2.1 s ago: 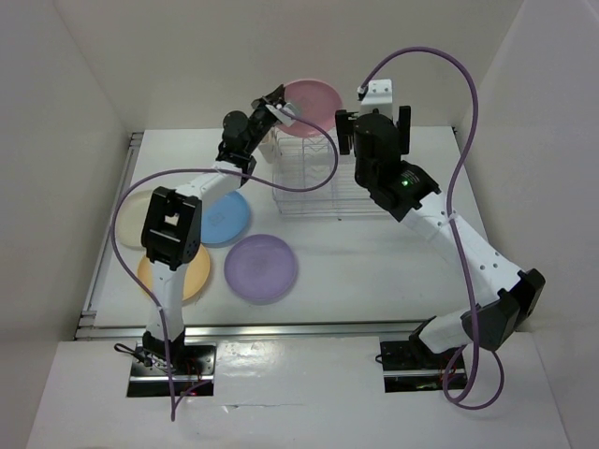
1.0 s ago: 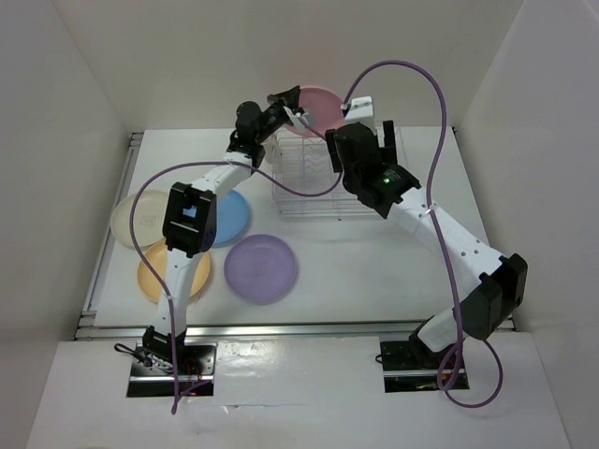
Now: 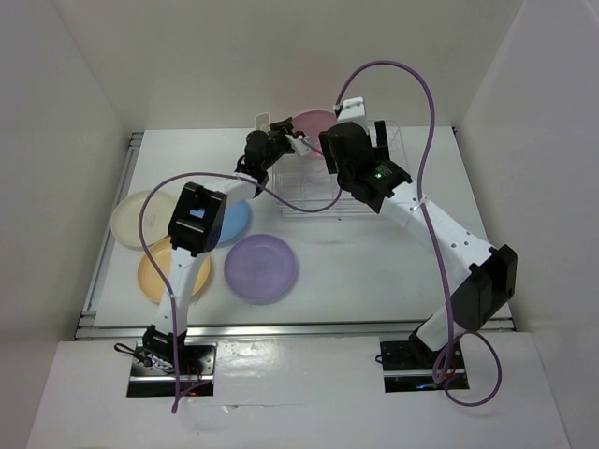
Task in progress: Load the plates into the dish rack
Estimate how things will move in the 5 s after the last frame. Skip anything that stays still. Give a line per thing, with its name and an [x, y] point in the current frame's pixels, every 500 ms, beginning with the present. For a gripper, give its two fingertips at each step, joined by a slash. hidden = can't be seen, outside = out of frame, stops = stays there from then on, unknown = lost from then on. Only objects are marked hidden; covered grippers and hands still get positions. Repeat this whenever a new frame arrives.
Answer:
blue plate: [216, 216] [216, 216] [216, 216] [216, 216] [216, 216] [217, 213] [225, 203] [224, 146] [276, 121] [311, 118] [317, 119]
robot's left gripper: [293, 118]/[300, 130] [272, 95]/[288, 111] [191, 146]/[212, 151] [189, 185]/[205, 188] [190, 190]/[206, 193] [200, 197]/[201, 198] [201, 193]/[201, 193] [183, 123]/[183, 123] [260, 80]/[260, 80] [289, 95]/[289, 95] [302, 99]/[302, 99]
robot's right gripper: [342, 154]/[377, 148] [336, 152]/[372, 146] [347, 140]/[383, 132] [344, 141]/[380, 133] [344, 142]/[380, 134] [343, 142]/[379, 134] [343, 142]/[379, 135] [341, 144]/[377, 137] [338, 148]/[374, 141] [343, 154]/[378, 147] [347, 160]/[382, 152]

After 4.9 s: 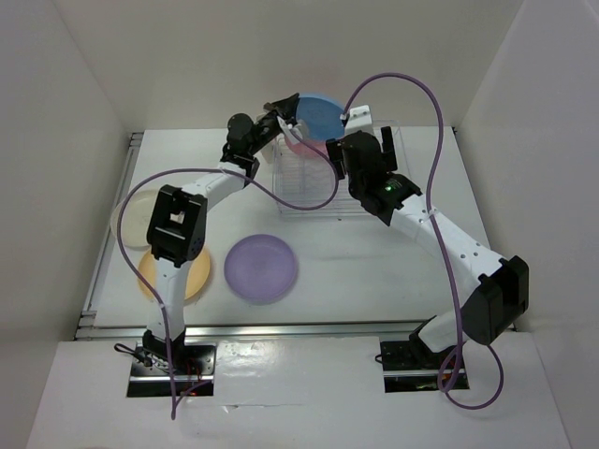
blue plate: [317, 117] [317, 123] [317, 122] [317, 121] [316, 123] [314, 134] stops
robot's left gripper: [300, 95]/[300, 95] [303, 101]/[303, 101] [300, 98]/[300, 98] [298, 100]/[298, 100] [300, 98]/[300, 98] [299, 117]/[299, 117] [286, 119]/[297, 137] [225, 97]/[251, 114] [124, 187]/[151, 178] [101, 223]/[127, 209] [117, 233]/[137, 218]

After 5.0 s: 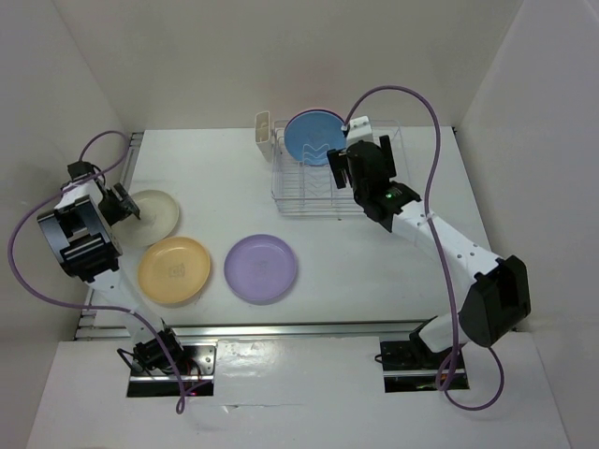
cream plate: [145, 218] [161, 200] [188, 184] [225, 124] [300, 115] [305, 116] [316, 141] stops
robot's left gripper: [116, 233]/[137, 219] [134, 217]/[134, 216] [161, 201]/[161, 201] [191, 109]/[191, 109] [268, 110]/[268, 110] [277, 106]/[277, 106] [296, 125]/[296, 125] [293, 125]/[303, 137] [270, 123]/[285, 138] [228, 176]/[241, 186] [239, 212]/[249, 220]
robot's right gripper: [345, 167]/[379, 159] [338, 165]/[372, 157] [338, 166]/[372, 157] [338, 168]/[371, 160] [353, 153]/[388, 146] [367, 139]/[405, 135] [370, 146]/[407, 142] [368, 149]/[405, 144] [356, 151]/[391, 144] [349, 150]/[383, 142] [350, 152]/[385, 144]

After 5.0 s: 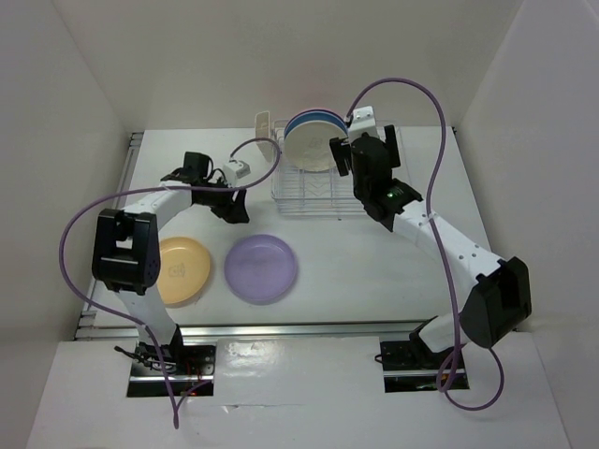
purple plate: [261, 268] [261, 268] [261, 268] [259, 261] [257, 243] [273, 203] [306, 167] [304, 124] [310, 129] [316, 134] [318, 138]
robot's left gripper: [239, 212]/[249, 220] [230, 236]/[244, 248] [238, 234]/[249, 244] [247, 236]/[248, 238] [242, 224]/[242, 224] [216, 134]/[216, 134] [298, 135]/[298, 135] [281, 107]/[281, 107] [289, 117]/[289, 117] [293, 114]/[293, 114] [299, 121]/[299, 121]
robot's right gripper: [350, 152]/[385, 144] [351, 151]/[386, 143] [351, 152]/[386, 144] [351, 151]/[386, 144] [351, 151]/[386, 144] [350, 151]/[385, 144] [348, 152]/[383, 145] [350, 156]/[385, 149] [356, 158]/[390, 150] [357, 160]/[391, 152] [356, 163]/[389, 155]

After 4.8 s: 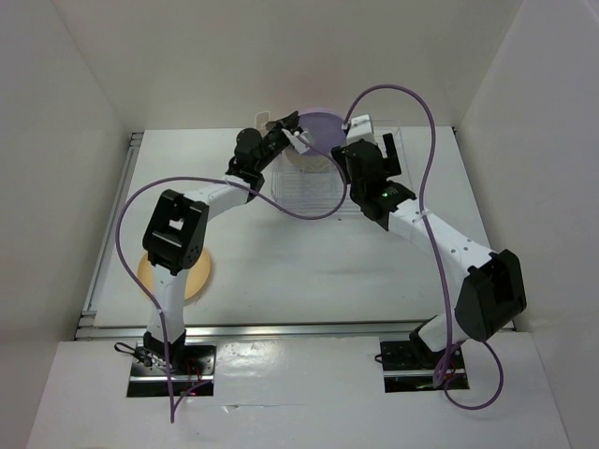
purple plate: [318, 132] [317, 150] stops
orange plate: [174, 270] [174, 270] [174, 270] [174, 270] [174, 270] [174, 270] [174, 270] [174, 270] [174, 270] [174, 270] [185, 263]
robot's left gripper: [298, 112]/[298, 112] [293, 135]/[298, 144] [279, 129]/[291, 145] [191, 139]/[211, 150] [170, 220]/[180, 221] [154, 213]/[168, 217] [156, 229]/[170, 237] [160, 238]/[172, 245] [159, 235]/[172, 242] [163, 240]/[174, 246] [168, 242]/[173, 244]
robot's right gripper: [356, 162]/[389, 155] [358, 162]/[391, 155] [357, 162]/[390, 154] [364, 167]/[398, 159] [370, 163]/[405, 156] [373, 166]/[409, 160] [373, 169]/[408, 163] [372, 171]/[407, 165] stops

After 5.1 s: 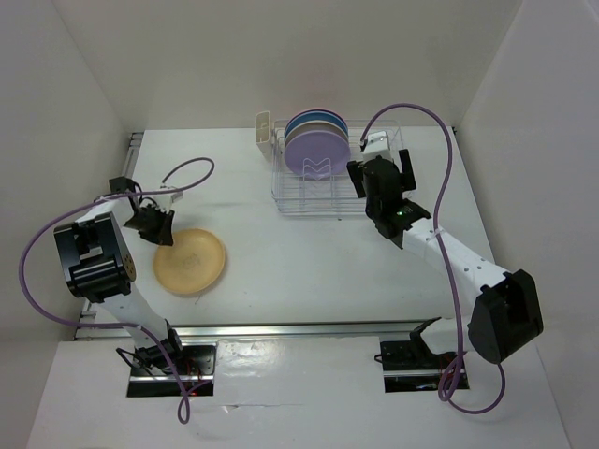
orange plate: [189, 261] [198, 247] [205, 186] [260, 133] [310, 147] [321, 137] [322, 141] [319, 152] [318, 160] stops
robot's left gripper: [171, 242]/[172, 243] [174, 231]/[174, 231] [179, 162]/[179, 162] [235, 106]/[235, 106] [290, 128]/[290, 128] [300, 109]/[300, 109] [304, 120]/[304, 120] [305, 125]/[305, 125] [293, 139]/[299, 150] [278, 110]/[296, 125] [206, 131]/[237, 134]
robot's right gripper: [370, 175]/[404, 168] [370, 175]/[404, 168] [370, 175]/[403, 168] [376, 172]/[410, 165] [385, 170]/[420, 164] [385, 174]/[419, 168] [386, 178]/[420, 172] [386, 183]/[420, 177] [384, 185]/[417, 180] [381, 180]/[414, 175] [414, 136]/[450, 133]

